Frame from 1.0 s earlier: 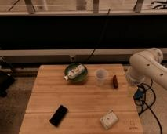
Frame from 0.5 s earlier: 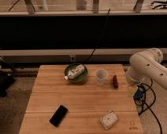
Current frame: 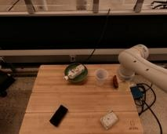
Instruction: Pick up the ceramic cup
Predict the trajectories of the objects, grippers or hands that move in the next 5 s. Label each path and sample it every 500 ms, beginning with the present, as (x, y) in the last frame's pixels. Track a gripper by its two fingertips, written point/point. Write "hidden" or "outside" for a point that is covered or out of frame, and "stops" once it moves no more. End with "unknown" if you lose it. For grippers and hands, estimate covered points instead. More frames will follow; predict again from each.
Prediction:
robot's right gripper: (122, 93)/(116, 75) (117, 92)/(110, 75) (112, 92)/(104, 76) (109, 92)/(101, 77) (109, 92)/(101, 78) (109, 92)/(100, 78) (108, 92)/(100, 78) (108, 92)/(99, 78) (108, 92)/(99, 79) (108, 92)/(98, 79) (106, 90)/(99, 81)

